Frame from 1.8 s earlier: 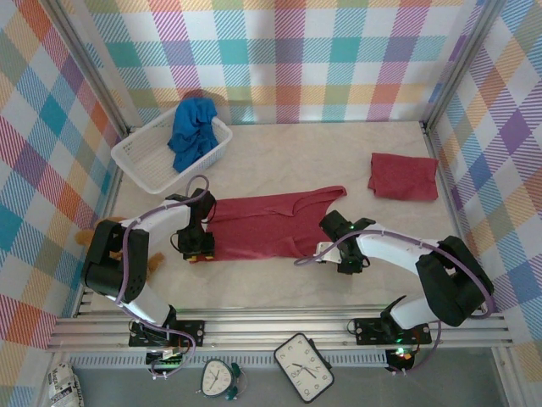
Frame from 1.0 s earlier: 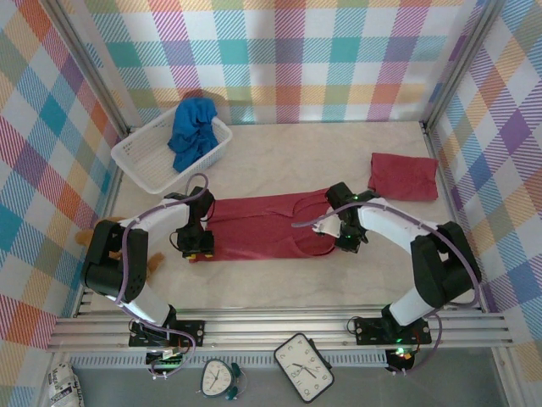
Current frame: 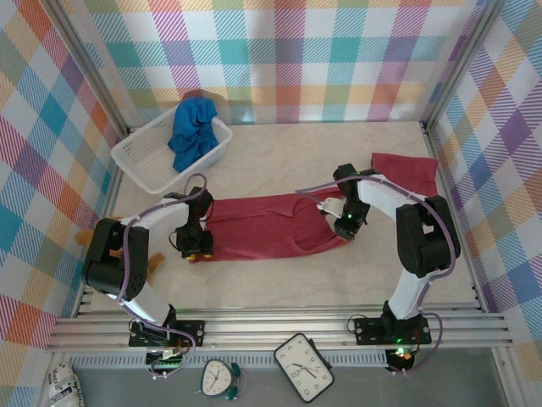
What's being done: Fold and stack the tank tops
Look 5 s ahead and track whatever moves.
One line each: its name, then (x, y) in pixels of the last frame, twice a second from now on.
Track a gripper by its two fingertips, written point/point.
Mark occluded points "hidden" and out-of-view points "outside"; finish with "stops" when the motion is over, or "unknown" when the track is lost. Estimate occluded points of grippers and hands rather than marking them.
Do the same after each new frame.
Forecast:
robot's left gripper: (194, 257)/(206, 256) (195, 257)/(206, 256) (194, 231)/(209, 229) (183, 213)/(197, 210) (188, 206)/(200, 204) (190, 205)/(202, 203) (191, 205)/(203, 204) (196, 211)/(209, 210) (195, 219)/(209, 218) (197, 223)/(205, 222) (196, 225)/(197, 225)
robot's right gripper: (345, 236)/(349, 229) (350, 235)/(356, 228) (344, 217)/(357, 204) (263, 240)/(276, 225) (203, 267)/(214, 249) (191, 264)/(202, 246) (190, 261)/(198, 246) (205, 260)/(208, 254) (213, 263)/(215, 259) (212, 265)/(214, 260) (204, 267)/(206, 264)

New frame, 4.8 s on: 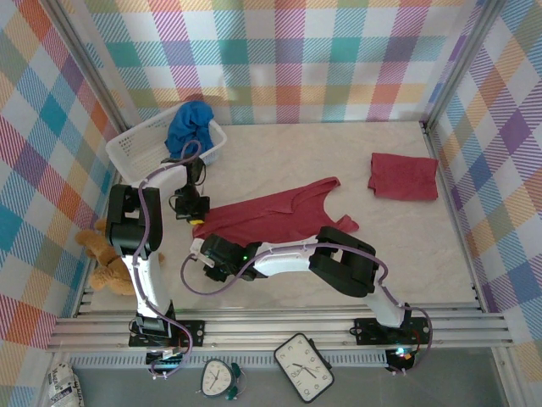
red tank top: (270, 221) (275, 218) (280, 216) (282, 215) (281, 215) (280, 215) (283, 215) (287, 215) (290, 215) stops
robot's left gripper: (199, 223)/(199, 223) (200, 216)/(201, 216) (230, 192)/(231, 192) (243, 195)/(244, 195) (240, 196)/(242, 196) (238, 197)/(239, 197) (240, 194)/(241, 195) (251, 184)/(252, 184) (265, 185)/(266, 185) (268, 185)/(278, 185) (264, 173)/(277, 173)
robot's right gripper: (208, 265)/(209, 262) (205, 256)/(207, 253) (248, 237)/(251, 235) (249, 241)/(260, 234) (241, 244)/(254, 236) (246, 247)/(251, 243) (249, 232)/(250, 231) (269, 232)/(270, 231) (288, 232)/(289, 232) (293, 243)/(298, 240) (296, 235)/(308, 229)

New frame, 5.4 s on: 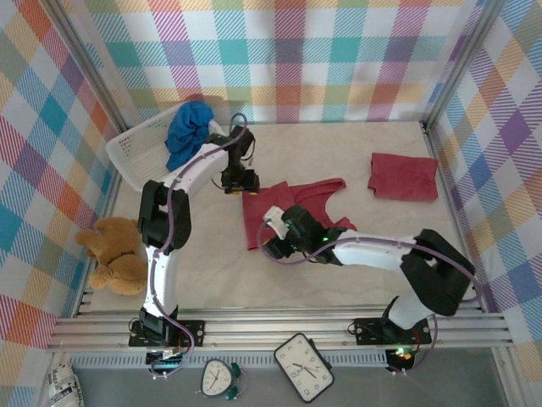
red tank top: (292, 214) (292, 214) (290, 214) (280, 216) (263, 224) (248, 231) (256, 231) (261, 227) (266, 226) stops
robot's left gripper: (239, 193)/(253, 192) (236, 199)/(248, 198) (245, 197)/(247, 196) (230, 202)/(230, 202) (218, 198)/(218, 198) (205, 204)/(205, 204) (236, 192)/(236, 192) (259, 188)/(259, 188) (267, 187)/(277, 187) (256, 183)/(269, 185) (236, 211)/(250, 212)
robot's right gripper: (267, 243)/(279, 229) (240, 249)/(249, 233) (248, 243)/(249, 241) (237, 255)/(238, 254) (232, 251)/(233, 250) (224, 260)/(225, 259) (255, 240)/(256, 240) (281, 231)/(282, 231) (294, 235)/(297, 235) (303, 233)/(313, 234) (295, 243)/(307, 242)

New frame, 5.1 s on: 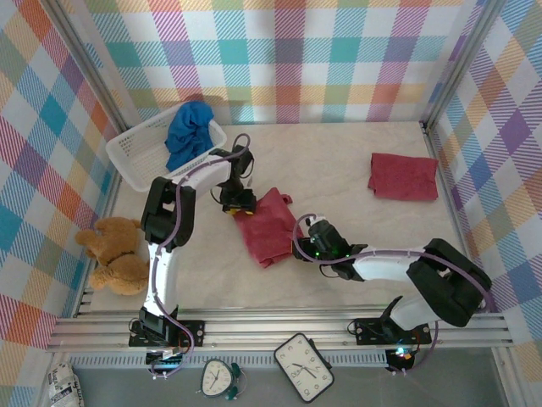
red tank top: (268, 226) (273, 224) (272, 224) (272, 224) (271, 222) (277, 219) (301, 210) (357, 176) (384, 168) (398, 166) (402, 175)
robot's left gripper: (236, 213)/(249, 214) (231, 233)/(243, 232) (225, 219)/(243, 219) (238, 208)/(253, 211) (244, 212)/(255, 214) (252, 217)/(253, 217) (276, 206)/(277, 206) (334, 174)/(334, 174) (358, 167)/(359, 167) (370, 168)/(371, 169) (362, 175)/(370, 176)
robot's right gripper: (295, 244)/(306, 242) (303, 226)/(311, 225) (302, 223)/(317, 222) (291, 236)/(308, 239) (293, 237)/(303, 238) (292, 231)/(294, 231) (323, 213)/(325, 213) (381, 181)/(383, 181) (408, 169)/(411, 169) (424, 162)/(427, 162) (430, 175)/(432, 175)

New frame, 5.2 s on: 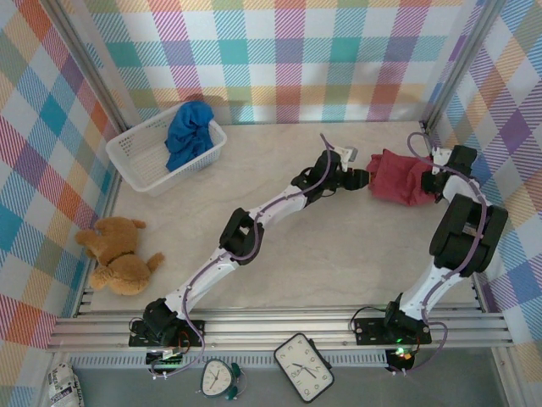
blue tank top: (190, 134) (190, 134) (190, 134) (190, 134) (190, 134) (190, 134) (217, 147) (251, 162) (273, 198) (277, 218) (276, 218)
robot's left gripper: (359, 173)/(368, 175) (345, 169)/(359, 172) (273, 138)/(294, 141) (189, 142)/(211, 140) (172, 143)/(193, 139) (190, 143)/(194, 142) (186, 124)/(187, 124) (213, 115)/(213, 115) (268, 203)/(274, 202) (238, 206)/(256, 203) (241, 249)/(258, 246)
robot's right gripper: (427, 181)/(437, 181) (431, 178)/(448, 179) (398, 156)/(418, 155) (328, 167)/(349, 161) (294, 186)/(312, 178) (297, 186)/(317, 181) (307, 182)/(328, 181) (305, 178)/(325, 174) (310, 198)/(329, 193) (294, 229)/(312, 225) (279, 230)/(292, 226)

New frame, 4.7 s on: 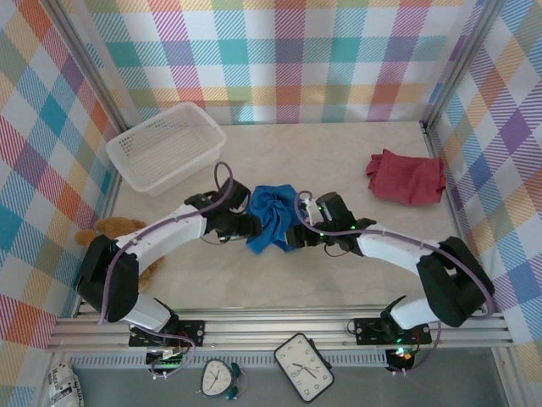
blue tank top: (276, 218) (276, 218) (284, 208) (289, 198) (280, 227) (274, 235) (276, 235) (266, 235) (265, 226) (274, 213) (274, 213)
robot's left gripper: (238, 235)/(256, 232) (244, 251)/(259, 249) (248, 235)/(248, 235) (207, 180)/(208, 180) (212, 180)/(212, 180) (215, 193)/(221, 192) (242, 219)/(260, 219) (240, 246)/(249, 245) (252, 202)/(262, 203) (254, 194)/(270, 196) (251, 237)/(268, 237)
robot's right gripper: (288, 236)/(303, 231) (279, 231)/(288, 228) (294, 217)/(296, 217) (344, 180)/(345, 179) (307, 203)/(309, 201) (294, 211)/(300, 208) (309, 218)/(321, 215) (306, 239)/(309, 238) (275, 265)/(282, 263) (310, 234)/(322, 234) (306, 227)/(320, 227)

